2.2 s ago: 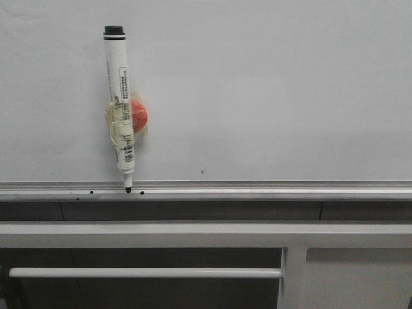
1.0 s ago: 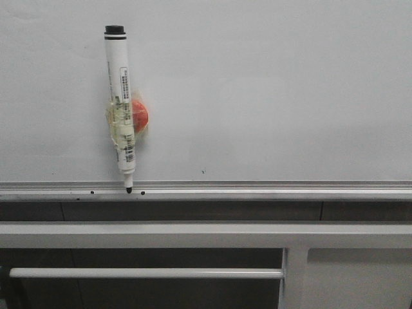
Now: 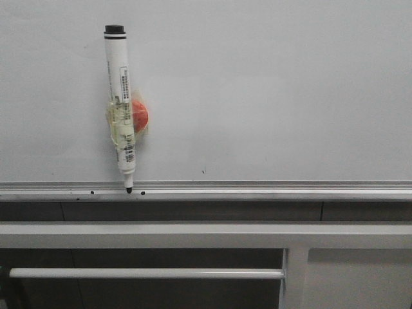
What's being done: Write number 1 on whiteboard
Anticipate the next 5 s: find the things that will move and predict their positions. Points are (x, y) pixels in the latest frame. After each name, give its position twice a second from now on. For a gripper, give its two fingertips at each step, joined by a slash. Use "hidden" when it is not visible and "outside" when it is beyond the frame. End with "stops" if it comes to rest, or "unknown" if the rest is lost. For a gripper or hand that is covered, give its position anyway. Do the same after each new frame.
white marker with taped red magnet: (122, 107) (122, 107) (122, 107) (122, 107) (122, 107) (122, 107) (122, 107) (122, 107) (122, 107) (136, 106) (160, 105)
left gripper: outside outside outside outside outside outside (108, 161)/(80, 153) (144, 190)/(107, 185) (154, 174)/(114, 170) (167, 163)/(131, 158) (186, 166)/(154, 160)

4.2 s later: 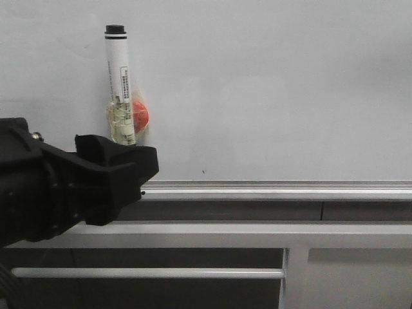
white marker with taped red magnet: (122, 107) (146, 106) (170, 105) (218, 109) (282, 118) (322, 121) (323, 117) (325, 113) (331, 68) (393, 20) (403, 17)
left gripper: (156, 161)/(117, 157) (175, 164)/(141, 159) (194, 168)/(164, 160) (224, 172)/(200, 158) (263, 177)/(243, 154) (288, 178)/(272, 149) (291, 174)/(275, 143) (294, 169)/(277, 137) (291, 190)/(260, 120) (216, 98)/(195, 70) (186, 64)/(168, 49)
right gripper: outside outside outside outside outside (371, 83)/(376, 20) (368, 82)/(370, 31) (366, 81)/(363, 42) (374, 29)/(367, 12) outside outside

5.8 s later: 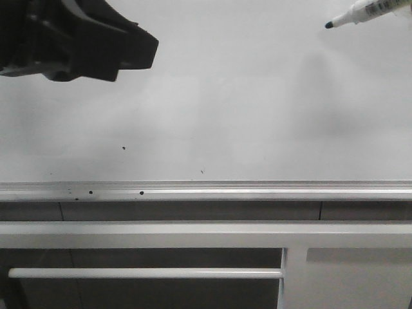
white marker with taped red magnet: (400, 3) (404, 23) (407, 54) (407, 101) (402, 120) (378, 118) (312, 72) (261, 28) (250, 16) (253, 18) (226, 11)
left gripper: (156, 50)/(139, 37) (157, 50)/(139, 37) (157, 49)/(139, 36) (156, 46)/(139, 33) (157, 45)/(139, 32) (192, 96)/(170, 60) (230, 92)/(195, 39) (246, 91)/(201, 29) (247, 96)/(205, 36) (244, 91)/(208, 42) (224, 66)/(193, 40)
right gripper: outside outside outside outside outside (411, 87)/(411, 70) (362, 35)/(353, 24) outside outside outside outside

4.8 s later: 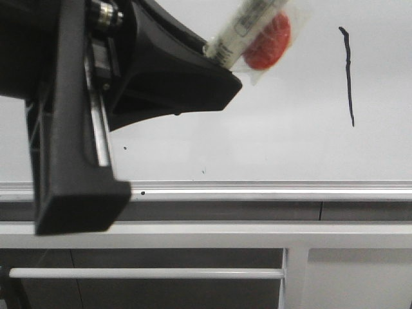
white marker with taped red magnet: (252, 17) (179, 3) (109, 10) (90, 36) (120, 72) (111, 79) (104, 80) (104, 78) (115, 70) (121, 75) (122, 76)
left gripper: (240, 86)/(207, 48) (191, 47)/(162, 37) (129, 67)/(97, 60) (112, 97)/(80, 90) (140, 135)/(111, 130) (132, 137)/(105, 132) (127, 135)/(99, 131) (128, 133)/(101, 128) (137, 136)/(106, 131) (135, 164)/(98, 158) (69, 131)/(42, 125)

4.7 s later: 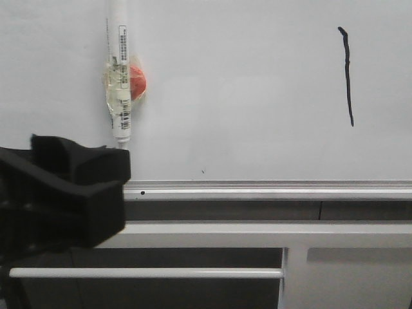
left gripper: (126, 165)/(80, 160) (27, 105)/(14, 99) outside outside outside outside outside outside outside outside outside

